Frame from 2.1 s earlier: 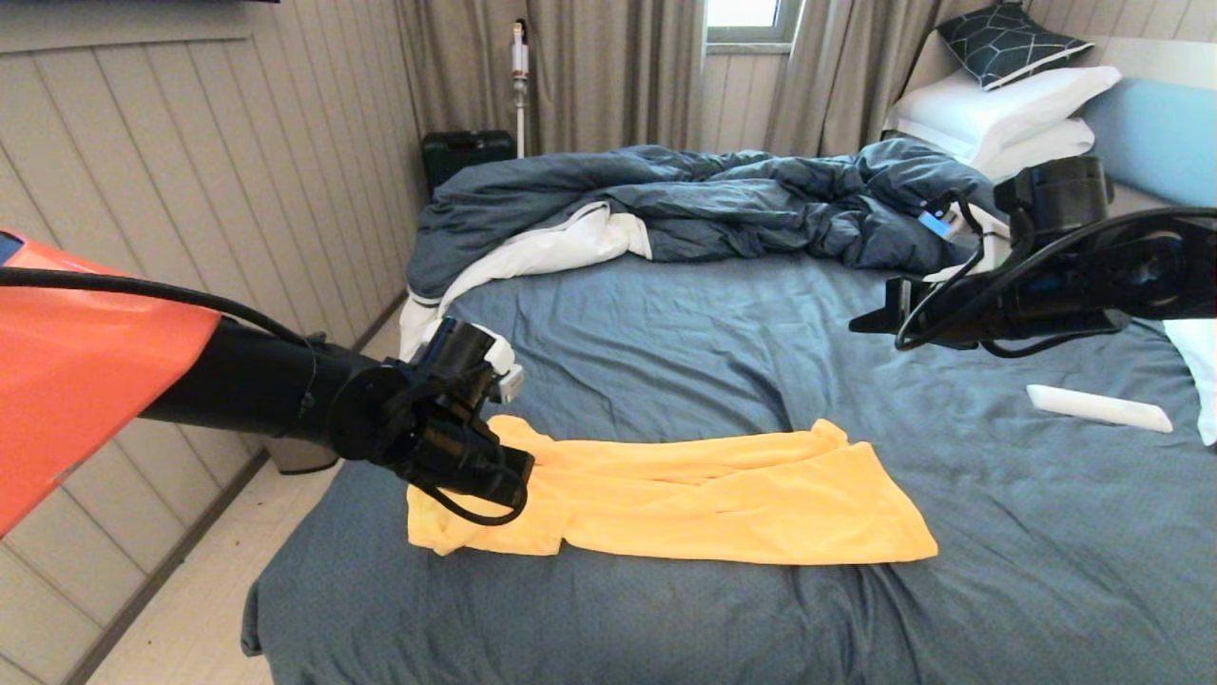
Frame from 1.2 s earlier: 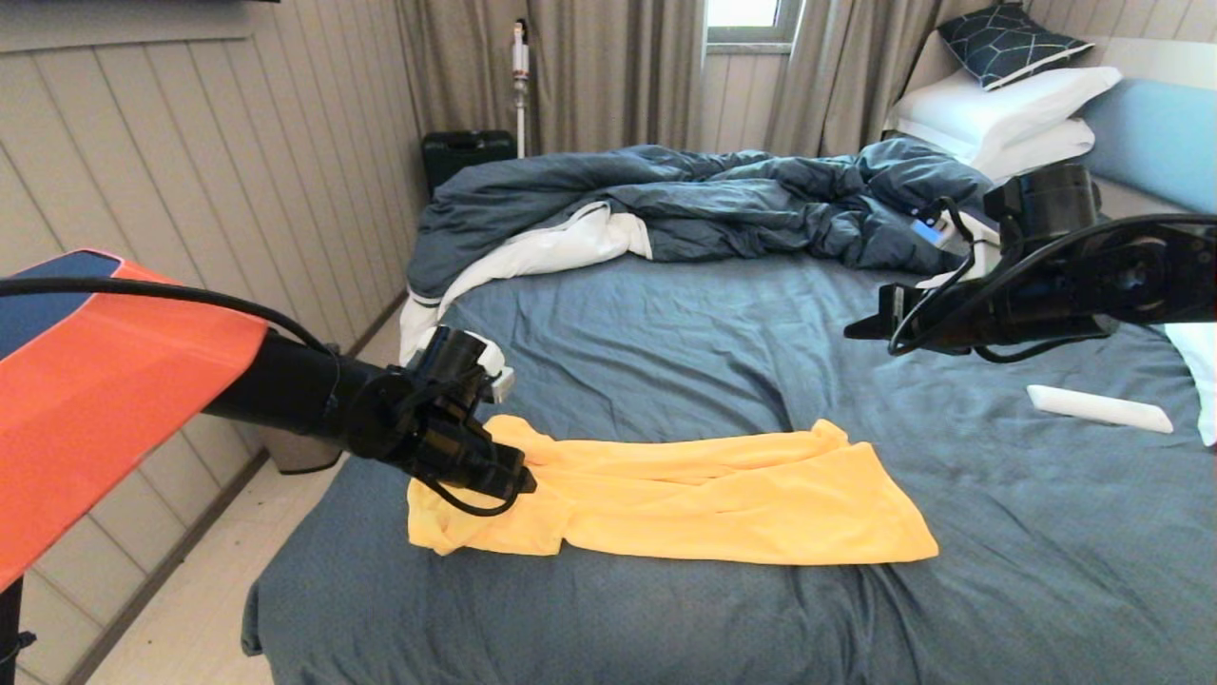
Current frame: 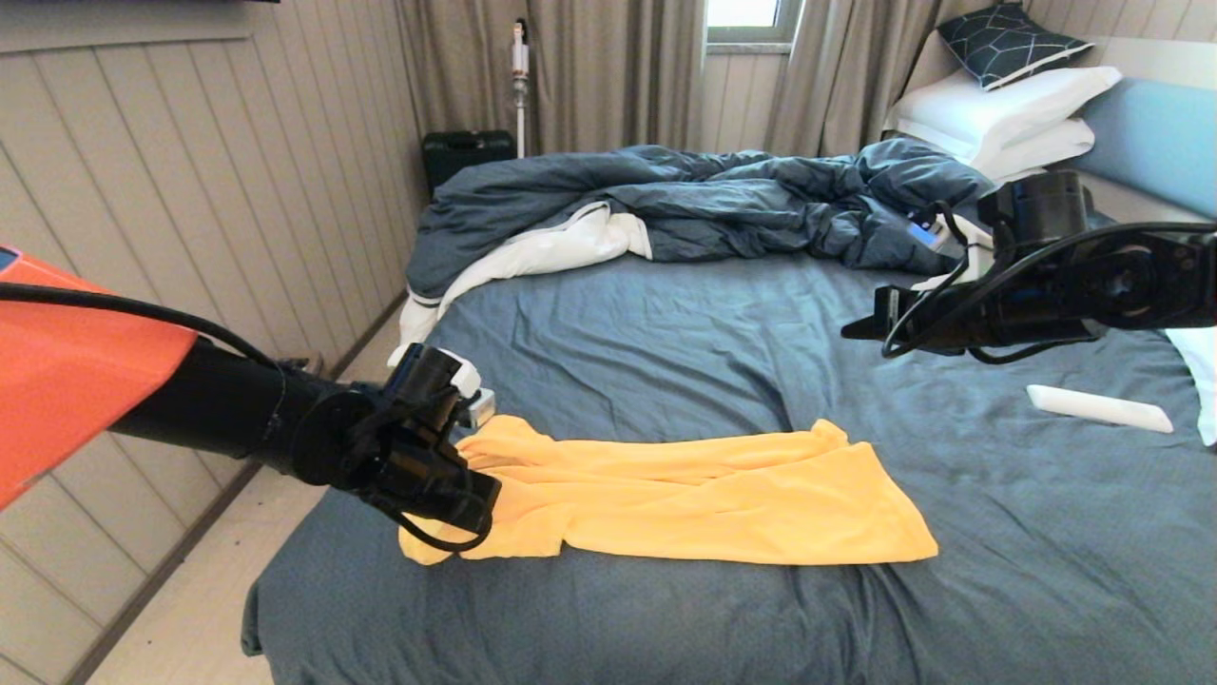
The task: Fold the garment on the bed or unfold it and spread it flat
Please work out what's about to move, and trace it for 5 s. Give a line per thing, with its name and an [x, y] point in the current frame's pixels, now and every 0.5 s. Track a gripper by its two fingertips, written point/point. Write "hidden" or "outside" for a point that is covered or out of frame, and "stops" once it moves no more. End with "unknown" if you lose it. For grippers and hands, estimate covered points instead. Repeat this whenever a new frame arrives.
yellow garment: [671, 499] [661, 512] [656, 525] [651, 529] stops
robot's left gripper: [473, 509]/[476, 510] [478, 613]/[482, 615] [477, 649]/[480, 651] [472, 631]/[501, 652] [466, 560]/[532, 594] [469, 482]/[521, 476] [482, 490]/[484, 490] [475, 497]/[477, 496] [481, 507]/[482, 506] stops
robot's right gripper: [843, 331]/[845, 331] [844, 329]/[846, 329] [842, 331]/[844, 331] [840, 334]/[842, 334] [837, 338]/[839, 338] [832, 346]/[834, 346] [823, 358]/[825, 358] [796, 431]/[826, 433] [780, 491]/[848, 490] [770, 486]/[857, 499] [780, 471]/[875, 498]

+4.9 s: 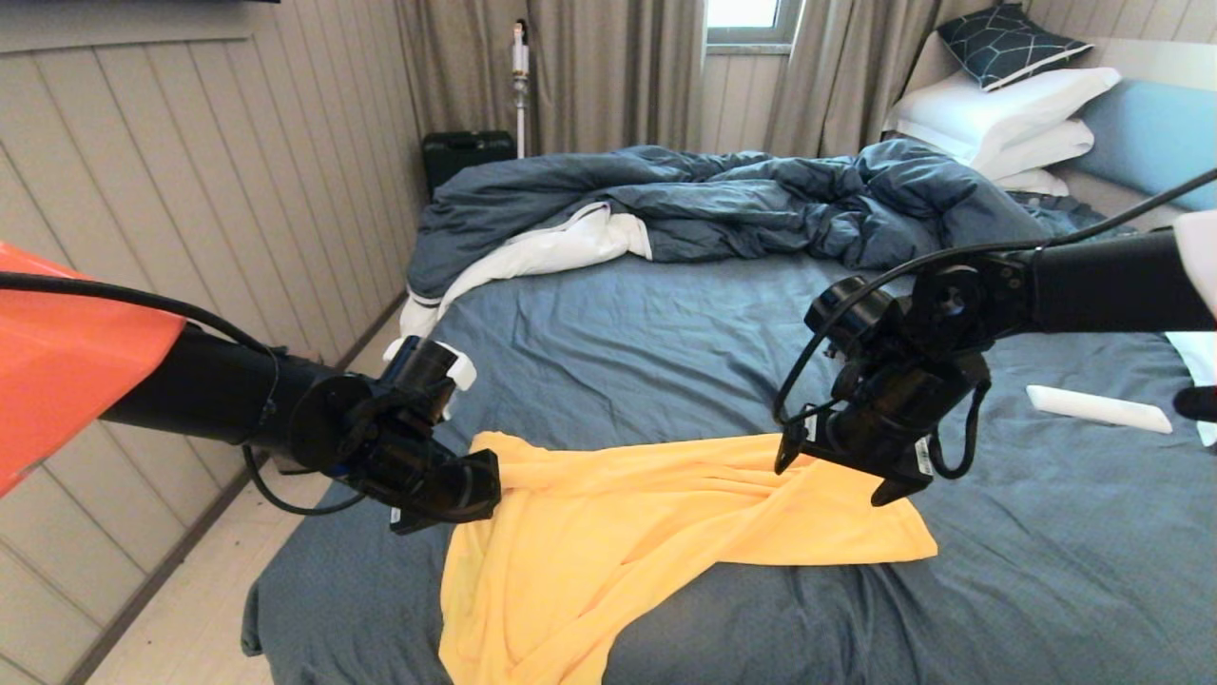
yellow garment: [646, 533] [646, 533] [648, 533] [649, 534] [650, 535] [672, 552] [697, 572] stops
robot's right gripper: [780, 471]/[875, 498] [777, 461]/[868, 489] [775, 460]/[848, 481] [816, 476]/[818, 477] [842, 489]/[845, 490] [917, 598]/[921, 599] outside outside outside [941, 607]/[1037, 625] [935, 611]/[938, 611]

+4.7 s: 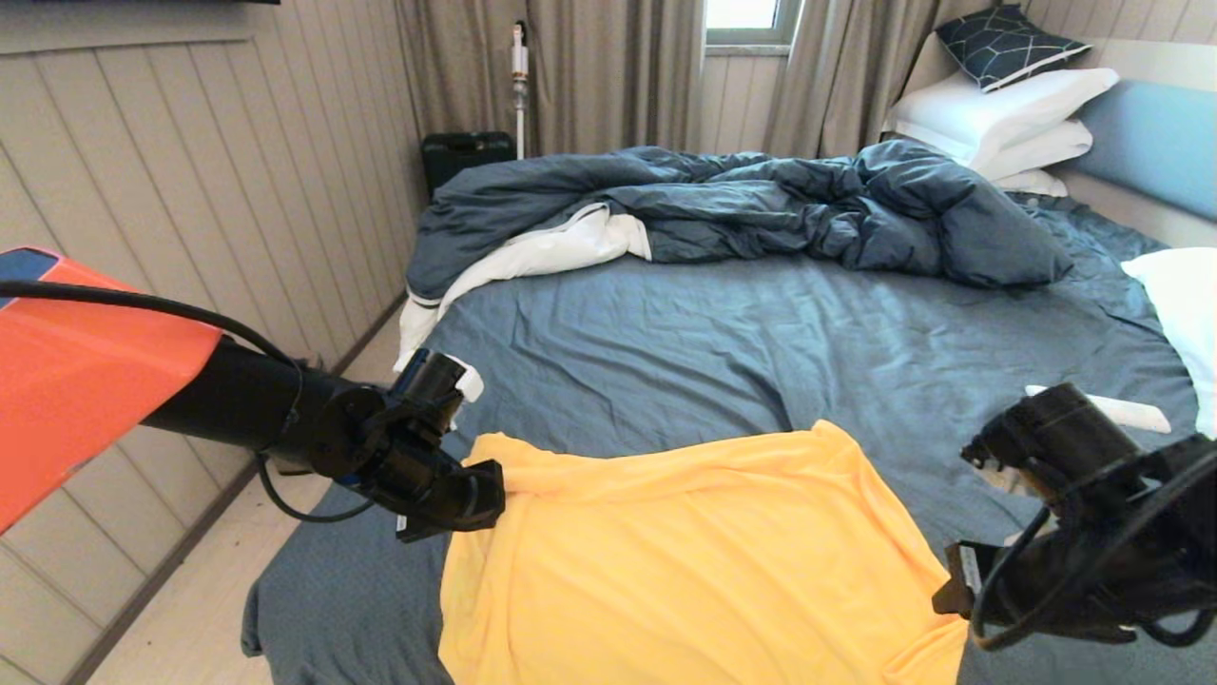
robot's left gripper: [486, 526]/[487, 525] [486, 527]/[488, 526] [487, 529]/[489, 528] [488, 531]/[490, 530] [488, 528]/[489, 528] [490, 513]/[492, 513] [499, 473]/[501, 473] [482, 461]/[484, 461] [493, 458]/[494, 459] [493, 461]/[494, 462] [479, 450]/[501, 458]
robot's right gripper: [938, 605]/[998, 614] [915, 618]/[918, 618] [940, 647]/[944, 648] [987, 679]/[990, 679] [1002, 613]/[1006, 613] [904, 452]/[912, 453] [801, 405]/[854, 408] [766, 369]/[833, 371] [761, 386]/[815, 387] [786, 393]/[788, 393] [784, 395]/[786, 395]

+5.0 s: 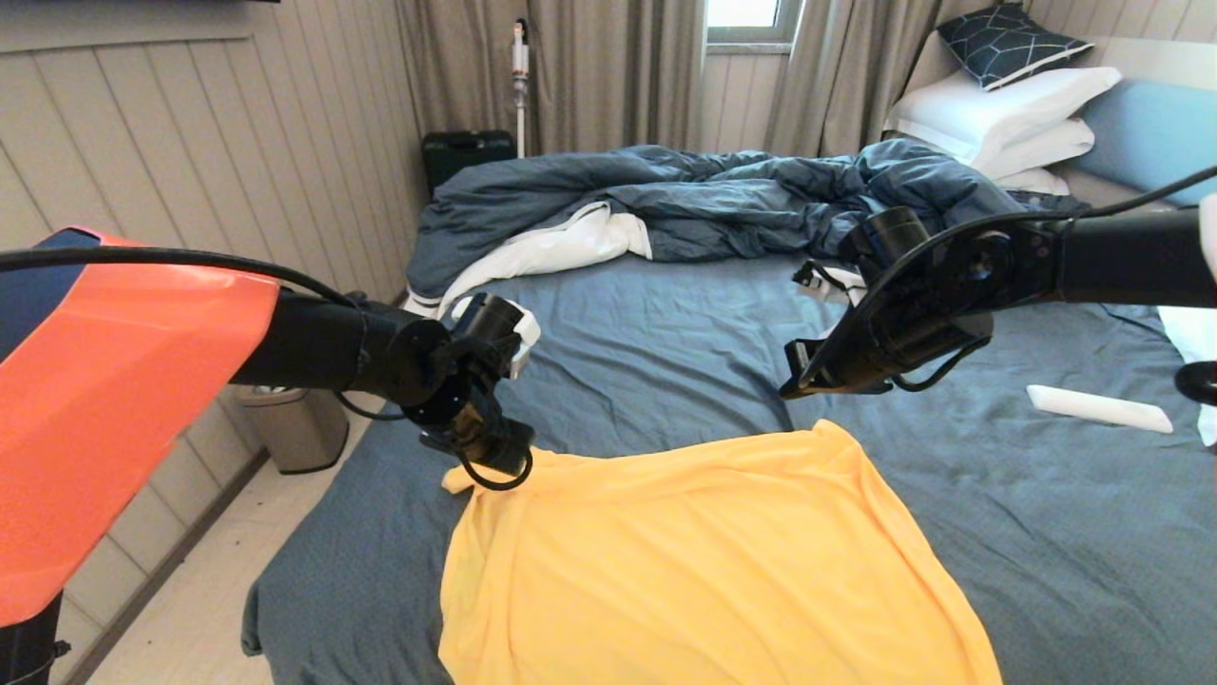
yellow garment: [707, 578] [707, 578] [707, 578] [707, 577] [704, 571] [699, 565] [692, 561] [685, 557] stops
robot's left gripper: [479, 450]/[501, 458] [473, 452]/[527, 474] [470, 460]/[535, 487] [504, 475]/[507, 476] [508, 432]/[511, 433] [502, 397]/[505, 398] [498, 390]/[501, 392] [494, 382]/[497, 383] [494, 372]/[498, 374] [471, 355]/[510, 370] [430, 339]/[490, 357]

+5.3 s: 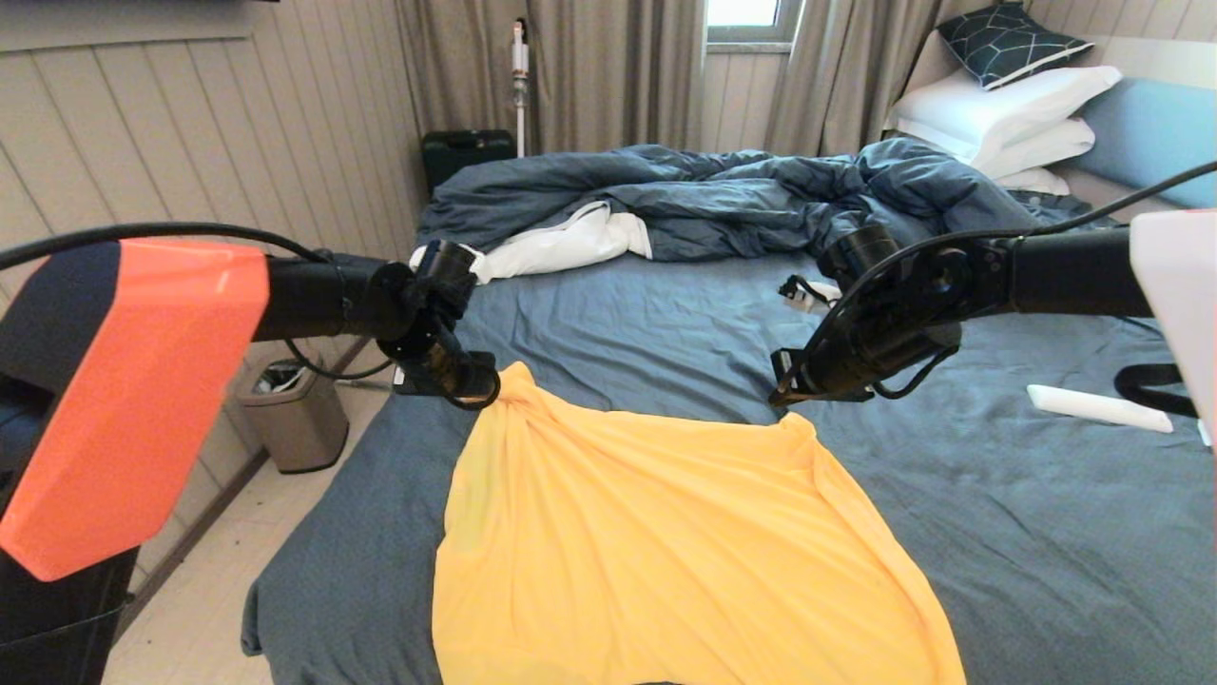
yellow garment: [677, 554] [677, 554] [677, 554] [677, 554] [677, 554] [678, 553] [681, 550] [688, 547] [704, 542] [714, 539] [720, 537]
robot's left gripper: [428, 389]/[484, 393] [485, 430]/[486, 429] stops
robot's right gripper: [775, 402]/[777, 402] [775, 400]/[777, 400] [764, 406]/[783, 407] [765, 415]/[816, 417] [762, 427]/[823, 428] [774, 438]/[813, 438] [792, 440]/[794, 440] [845, 419]/[847, 419] [894, 406]/[896, 406] [911, 406]/[914, 406] [916, 405]/[927, 404]

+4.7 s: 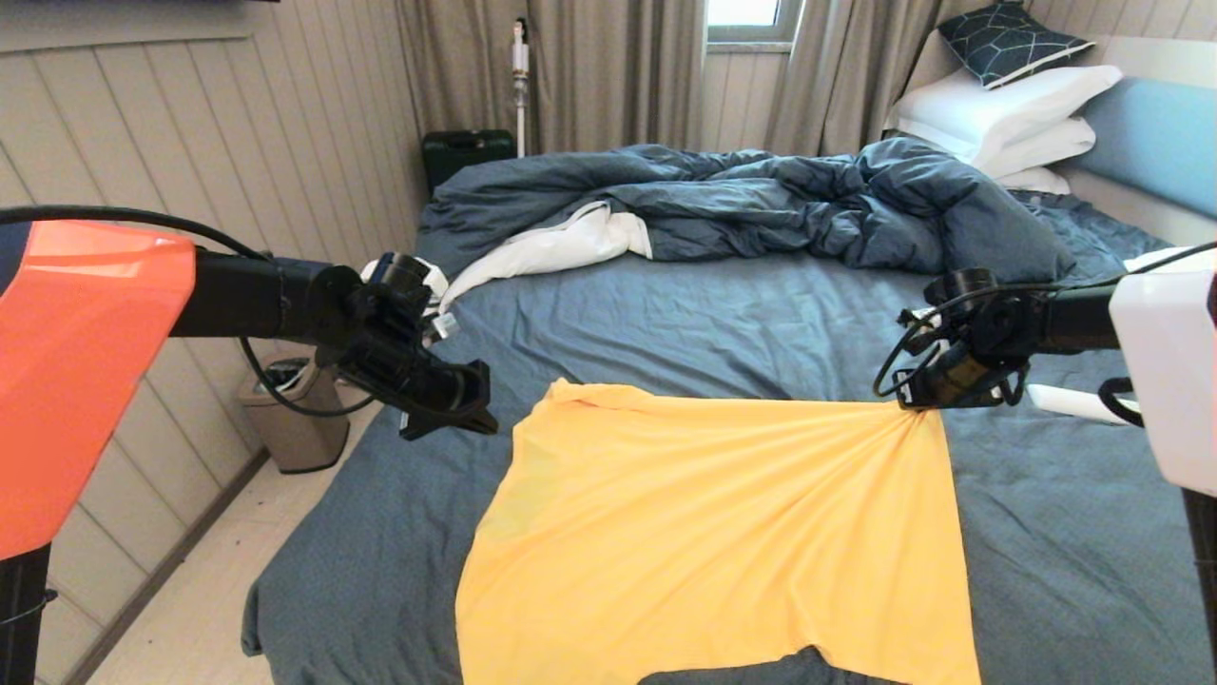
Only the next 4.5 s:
robot's right gripper: [919, 404]/[922, 404] [905, 403]/[940, 401] [887, 393]/[944, 397] [943, 460]/[946, 461] [985, 592]/[988, 593] [991, 660]/[1044, 658] [948, 661]/[1023, 656] [925, 656]/[1005, 650] [957, 645]/[965, 645] [972, 639]/[975, 639]

